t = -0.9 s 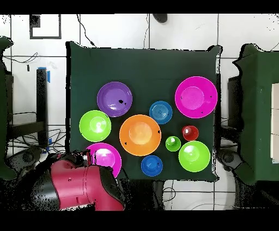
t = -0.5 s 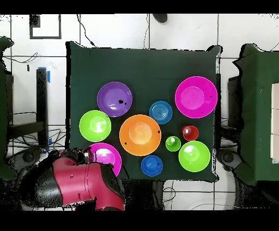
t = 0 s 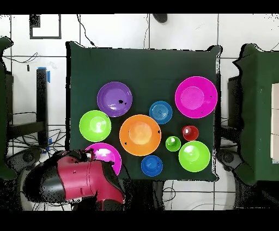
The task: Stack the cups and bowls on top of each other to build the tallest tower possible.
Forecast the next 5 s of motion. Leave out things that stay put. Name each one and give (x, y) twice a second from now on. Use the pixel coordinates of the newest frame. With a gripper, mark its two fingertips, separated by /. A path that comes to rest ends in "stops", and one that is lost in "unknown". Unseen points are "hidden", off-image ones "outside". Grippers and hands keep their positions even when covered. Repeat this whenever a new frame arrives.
gripper: (82, 150)/(92, 150) (85, 147)/(94, 148) (86, 146)/(96, 147) (87, 144)/(96, 145) (88, 140)/(97, 141) (89, 136)/(99, 137) (90, 135)/(99, 136) (87, 139)/(96, 140) (84, 141)/(92, 142) (80, 143)/(89, 145) (80, 145)/(89, 147)

